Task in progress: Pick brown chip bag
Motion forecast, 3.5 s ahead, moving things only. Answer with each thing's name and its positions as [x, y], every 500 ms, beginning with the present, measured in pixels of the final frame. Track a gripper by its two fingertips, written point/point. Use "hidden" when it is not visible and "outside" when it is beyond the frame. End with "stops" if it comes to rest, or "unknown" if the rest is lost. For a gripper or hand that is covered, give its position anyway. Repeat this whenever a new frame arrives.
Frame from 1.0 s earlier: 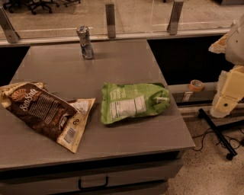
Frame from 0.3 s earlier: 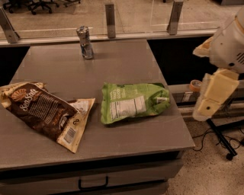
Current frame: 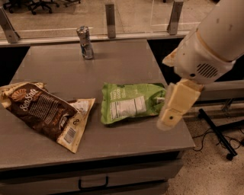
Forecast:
brown chip bag: [47, 113] [47, 113] [47, 113] [47, 113] [47, 113] [47, 114] [42, 116] [37, 117]
robot gripper: [163, 128]/[163, 62] [134, 138]/[139, 67] [106, 144]/[118, 74] [78, 148]/[97, 81] [51, 148]/[74, 90] [44, 137]/[62, 94] [39, 128]/[50, 102] [36, 123]/[42, 109]

